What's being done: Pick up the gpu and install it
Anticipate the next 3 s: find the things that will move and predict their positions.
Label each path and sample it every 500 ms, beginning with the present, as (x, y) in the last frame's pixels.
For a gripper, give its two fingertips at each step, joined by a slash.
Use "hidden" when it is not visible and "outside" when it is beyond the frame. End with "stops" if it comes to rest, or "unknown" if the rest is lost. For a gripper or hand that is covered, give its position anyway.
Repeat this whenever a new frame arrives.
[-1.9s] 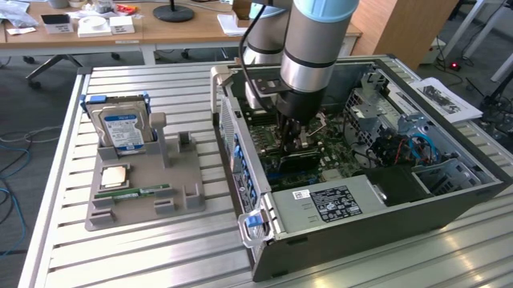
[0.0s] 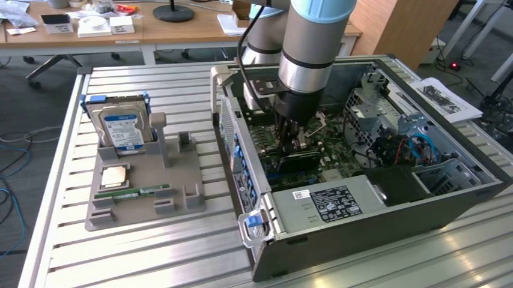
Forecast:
gripper: (283, 155)/(283, 156) (283, 155)/(283, 155) (284, 152)/(284, 152) (286, 150)/(287, 150) (290, 148)/(290, 148) (293, 144)/(293, 144) (295, 140)/(295, 140)

